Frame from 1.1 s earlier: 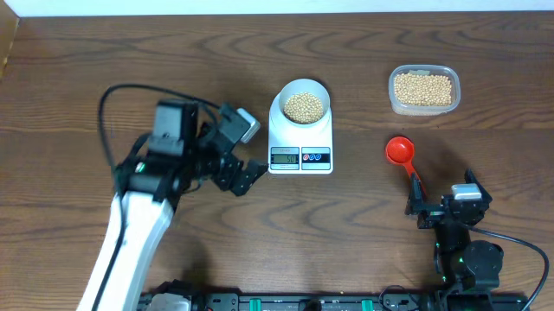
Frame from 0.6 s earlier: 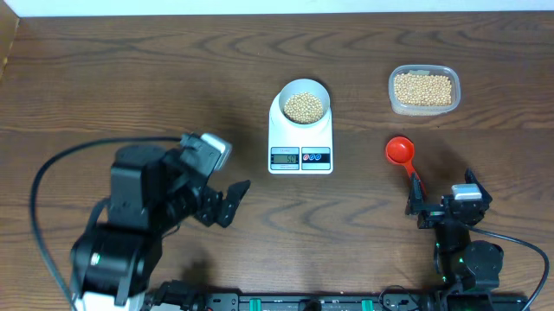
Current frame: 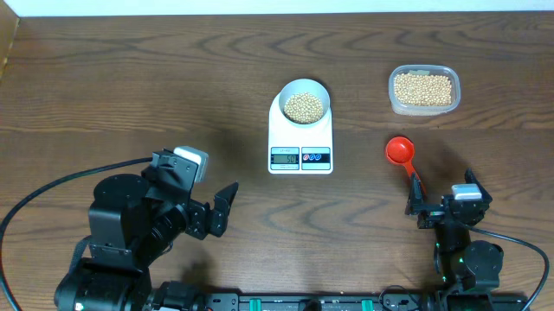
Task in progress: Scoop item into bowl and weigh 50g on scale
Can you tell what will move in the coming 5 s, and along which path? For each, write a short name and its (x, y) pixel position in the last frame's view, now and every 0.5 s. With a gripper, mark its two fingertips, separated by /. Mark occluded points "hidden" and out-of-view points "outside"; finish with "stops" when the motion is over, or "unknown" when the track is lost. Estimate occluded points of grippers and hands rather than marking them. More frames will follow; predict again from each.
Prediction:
robot's left gripper: (190, 164)/(236, 185) (173, 167)/(219, 174) (160, 177)/(204, 176) (162, 175)/(203, 175) (159, 173)/(200, 172) (162, 175)/(202, 173) (151, 178)/(194, 173) (154, 175)/(199, 175) stops

